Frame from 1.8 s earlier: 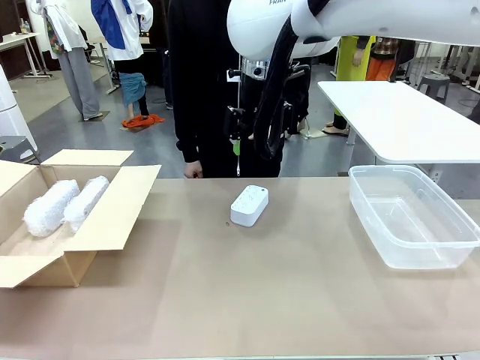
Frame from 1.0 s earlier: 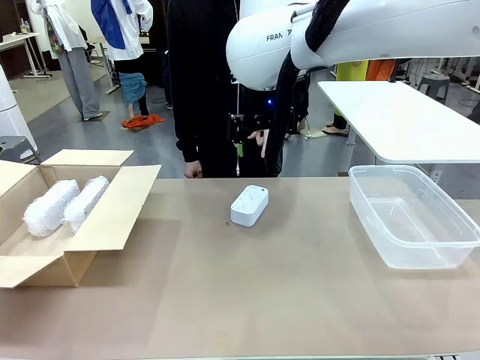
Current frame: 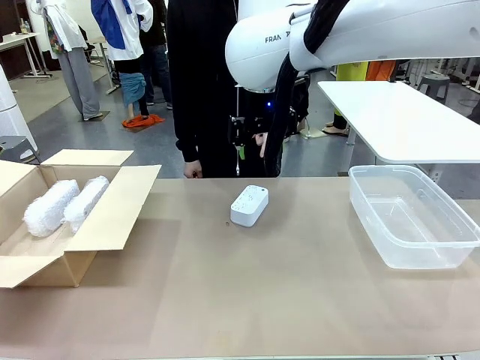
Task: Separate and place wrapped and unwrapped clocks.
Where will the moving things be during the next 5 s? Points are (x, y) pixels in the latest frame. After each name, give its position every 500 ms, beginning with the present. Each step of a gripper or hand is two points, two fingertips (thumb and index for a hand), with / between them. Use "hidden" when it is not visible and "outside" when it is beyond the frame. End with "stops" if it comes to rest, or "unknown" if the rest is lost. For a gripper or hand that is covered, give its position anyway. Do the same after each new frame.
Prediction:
human hand on the right: (252, 138)/(261, 156) outside (261, 136)/(265, 146) outside outside outside outside outside outside outside outside
robot's right gripper: (279, 150)/(244, 155) (287, 166)/(251, 169) (274, 183)/(239, 183) (270, 197)/(237, 194) (258, 202)/(229, 194) (260, 203)/(232, 195) (261, 204)/(234, 197) (262, 207)/(236, 200) (262, 212)/(236, 206) (261, 212)/(236, 205) (258, 211)/(235, 206)

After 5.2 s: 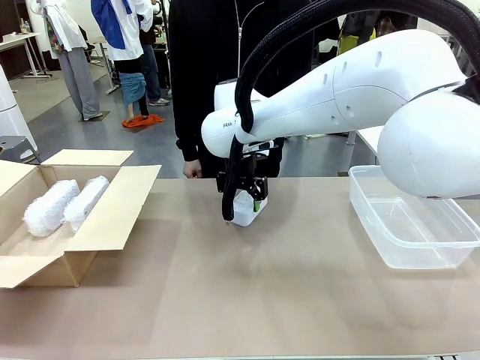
white rectangular clock: (247, 206) (248, 205) (256, 194) (255, 176) (254, 157) (252, 158) (251, 158) (251, 158) (251, 158) (267, 156) (300, 155)
human hand on the right: outside outside (289, 167)/(295, 166) (284, 173)/(290, 173) (279, 178)/(285, 180) stops
robot's right gripper: (254, 209)/(236, 205) (248, 208)/(244, 207) (265, 196)/(245, 194) (260, 178)/(254, 178) (266, 156)/(243, 158) (258, 159)/(248, 160) (266, 157)/(240, 160) (266, 157)/(240, 160) (266, 157)/(240, 160) (274, 156)/(248, 159) (316, 152)/(289, 154)

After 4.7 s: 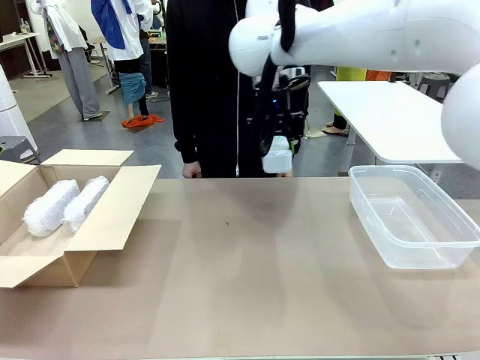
white rectangular clock: (277, 155) (315, 156) (351, 158) (376, 166) (391, 184) (396, 201) (401, 207) (396, 216) (396, 220) stops
robot's right gripper: (291, 153)/(264, 155) (331, 154)/(304, 155) (368, 158)/(339, 159) (395, 167)/(365, 167) (411, 186)/(381, 185) (408, 202)/(381, 203) (416, 207)/(388, 208) (417, 205)/(383, 207) (419, 204)/(384, 207) (422, 188)/(387, 190) (426, 173)/(390, 175)

